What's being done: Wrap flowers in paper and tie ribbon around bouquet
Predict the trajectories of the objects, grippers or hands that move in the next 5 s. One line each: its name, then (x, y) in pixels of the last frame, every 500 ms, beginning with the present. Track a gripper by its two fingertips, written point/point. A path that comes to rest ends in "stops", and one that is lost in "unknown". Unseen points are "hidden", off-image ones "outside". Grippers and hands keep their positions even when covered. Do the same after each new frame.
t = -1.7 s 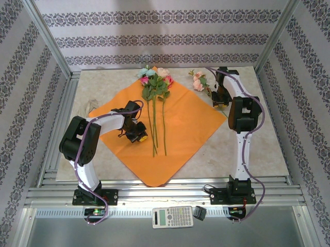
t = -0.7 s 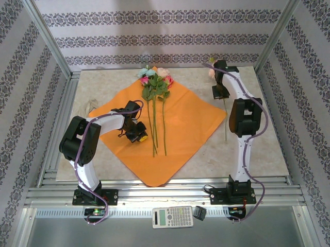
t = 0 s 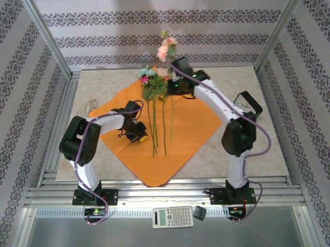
orange wrapping paper: (157, 126) (157, 126) (157, 126) (161, 124) (163, 123) stops
peach flower spray: (170, 80) (161, 96) (155, 106) (159, 105) (162, 104) stops
coral pink rose: (165, 111) (165, 111) (165, 111) (169, 109) (172, 108) stops
magenta rose: (149, 110) (149, 110) (148, 110) (153, 109) (156, 108) stops
pale pink flower: (158, 102) (158, 102) (158, 102) (162, 101) (164, 100) stops
robot's left gripper: (144, 139)/(145, 138) (144, 138)/(145, 138) (137, 128)/(138, 127) (141, 128)/(142, 128) (144, 127)/(145, 126) (144, 127)/(145, 126) (143, 127)/(145, 125) (131, 147)/(136, 141) (139, 164)/(144, 156) (141, 166)/(146, 157) (145, 156)/(146, 156)
robot's right gripper: (172, 90)/(173, 90) (153, 106)/(161, 108) (179, 112)/(183, 113) (186, 116)/(190, 118) (196, 116)/(205, 122) (190, 156)/(198, 163) (189, 153)/(189, 154) (189, 151)/(189, 151) (189, 150)/(189, 151) (189, 150)/(189, 151) (190, 147)/(193, 154)

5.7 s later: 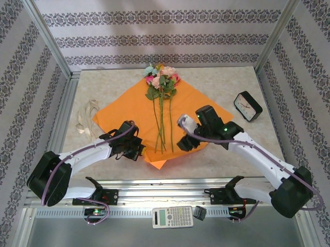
coral pink rose: (172, 108) (172, 108) (172, 108) (171, 108) (172, 106) (172, 104) (172, 104) (175, 104) (183, 104) stops
robot's left gripper: (144, 150)/(144, 150) (144, 150)/(144, 150) (143, 148)/(145, 143) (133, 149)/(137, 141) (132, 157)/(138, 148) (136, 151)/(141, 142) (138, 151)/(142, 142) (140, 149)/(142, 145) (141, 147)/(141, 147) stops
robot's right gripper: (177, 144)/(184, 134) (176, 166)/(174, 151) (166, 151)/(166, 150) (165, 138)/(165, 138) (167, 128)/(167, 128) (170, 127)/(170, 127) (174, 128)/(174, 128) (174, 128)/(174, 128) (182, 119)/(189, 123) (160, 144)/(164, 151) (150, 145)/(152, 152)

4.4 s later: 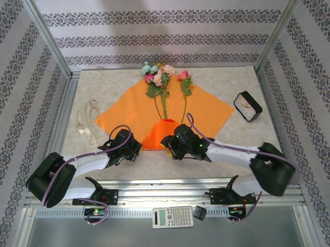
robot's left gripper: (141, 147)/(141, 147) (142, 147)/(142, 147) (142, 146)/(142, 146) (141, 147)/(141, 147) (140, 148)/(140, 148) (140, 149)/(140, 149) (139, 149)/(139, 149) (133, 153)/(135, 149) (132, 151)/(133, 149) (132, 152)/(132, 152) (132, 152)/(132, 152)
robot's right gripper: (162, 144)/(167, 151) (150, 146)/(152, 153) (151, 147)/(151, 147) (158, 146)/(159, 149) (167, 143)/(169, 149) (182, 148)/(182, 148) (196, 146)/(196, 146) (197, 146)/(197, 146) (197, 146)/(197, 147) (195, 140)/(200, 144) (148, 149)/(148, 149)

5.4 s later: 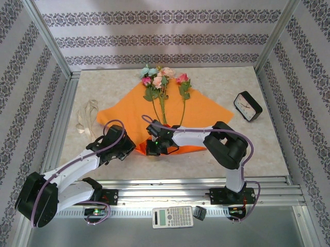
orange wrapping paper: (164, 118) (174, 117) (177, 118) (180, 118) (182, 118) stops
robot's left gripper: (134, 147)/(134, 147) (143, 143)/(143, 143) (155, 140)/(156, 140) (162, 146)/(163, 146) (164, 147)/(165, 147) (165, 148)/(166, 149) (154, 147)/(161, 146) (154, 150)/(161, 148) (154, 148)/(159, 145) (156, 143)/(157, 143) (154, 137)/(159, 132)
robot's right gripper: (148, 155)/(148, 155) (149, 147)/(152, 148) (168, 150)/(169, 150) (171, 143)/(175, 145) (175, 134)/(181, 139) (172, 137)/(174, 138) (178, 143)/(178, 143) stops

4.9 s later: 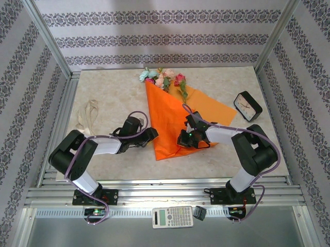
coral pink rose: (183, 108) (184, 107) (185, 107) (187, 107) (186, 107) (187, 106) (188, 105) (188, 105) (189, 105) (189, 104) (194, 107)
robot's left gripper: (152, 139)/(158, 135) (155, 132)/(155, 132) (150, 125)/(153, 122) (150, 121)/(153, 118) (150, 114)/(151, 113) (151, 105)/(151, 103) (150, 94)/(151, 93) (149, 88)/(151, 85) (147, 116)/(150, 110) (156, 131)/(158, 128) (156, 134)/(156, 134)
robot's right gripper: (179, 144)/(179, 144) (178, 144)/(178, 144) (179, 143)/(179, 143) (180, 143)/(180, 143) (180, 143)/(180, 143) (179, 142)/(179, 142) (178, 141)/(178, 141) (179, 140)/(179, 141) (179, 141)/(179, 141) (179, 141)/(179, 141) (182, 136)/(187, 138)

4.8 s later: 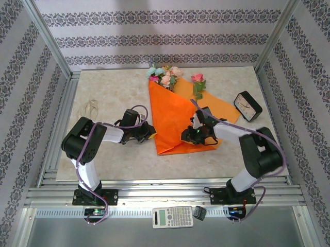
orange wrapping paper: (187, 117) (187, 118) (187, 118) (187, 118) (187, 118) (187, 118) (187, 118) (182, 116) (174, 113) (173, 113) (171, 112)
coral pink rose: (195, 106) (194, 108) (194, 108) (194, 108) (194, 108) (194, 108) (194, 108) (194, 107) (193, 107) (190, 107) (186, 107)
robot's left gripper: (156, 133)/(156, 133) (156, 135)/(156, 135) (155, 135)/(156, 134) (152, 137)/(155, 134) (158, 143)/(159, 141) (167, 139)/(169, 138) (168, 142)/(170, 141) (167, 144)/(169, 142) (167, 147)/(168, 145) (167, 147)/(168, 146) (165, 145)/(165, 145)
robot's right gripper: (182, 139)/(185, 141) (169, 145)/(170, 145) (164, 150)/(164, 150) (164, 153)/(164, 153) (164, 153)/(165, 153) (176, 132)/(183, 135) (214, 146)/(219, 154) (209, 135)/(210, 135) (183, 124)/(183, 124) (167, 129)/(167, 129) (175, 127)/(175, 127)

